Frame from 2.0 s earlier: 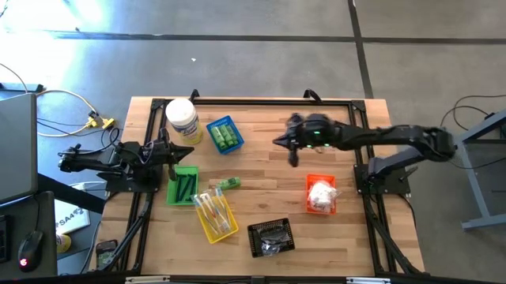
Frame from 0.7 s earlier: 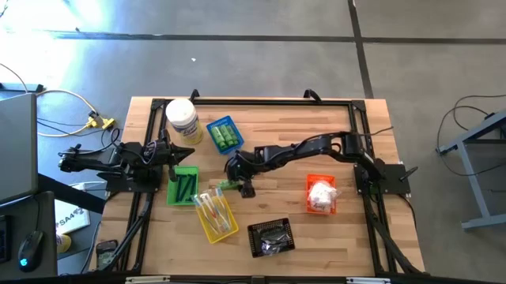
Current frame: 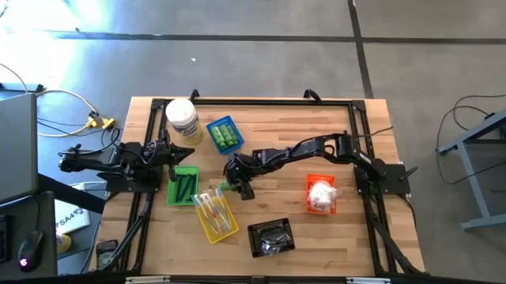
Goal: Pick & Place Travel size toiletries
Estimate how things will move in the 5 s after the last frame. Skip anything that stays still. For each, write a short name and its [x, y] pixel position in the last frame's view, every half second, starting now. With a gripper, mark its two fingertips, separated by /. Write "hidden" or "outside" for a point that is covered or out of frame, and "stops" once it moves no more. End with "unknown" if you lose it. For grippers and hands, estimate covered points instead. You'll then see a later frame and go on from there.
small green toiletry bottle: [229, 185] [230, 176] [232, 169] [244, 151] [294, 105] [317, 110] [301, 111] [272, 112] [241, 118] [230, 127] [227, 132]
robot's right gripper: [232, 191]/[230, 181] [235, 182]/[233, 175] [237, 174]/[234, 167] [250, 158]/[246, 150] [295, 116]/[294, 106] [317, 120]/[318, 111] [310, 124]/[311, 116] [272, 119]/[275, 112] [241, 126]/[244, 120] [231, 134]/[235, 130] [227, 134]/[231, 129]

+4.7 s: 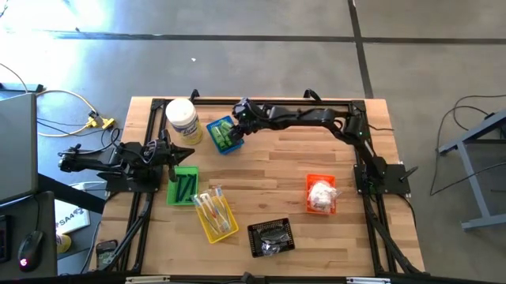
robot's left gripper: [195, 150]/[195, 150] [195, 150]/[195, 150] [195, 151]/[195, 151] [195, 151]/[195, 151] [195, 152]/[195, 152] [195, 152]/[195, 152] [195, 153]/[195, 153] [196, 153]/[196, 153] [196, 151]/[196, 151] [195, 150]/[195, 150] [199, 159]/[199, 159]
robot's right gripper: [228, 134]/[233, 130] [227, 137]/[232, 132] [224, 139]/[230, 133] [224, 130]/[230, 123] [230, 116]/[231, 111] [274, 126]/[274, 126] [299, 142]/[299, 142] [307, 142]/[307, 142] [312, 144]/[312, 144] [308, 149]/[308, 149] [308, 146]/[308, 145]

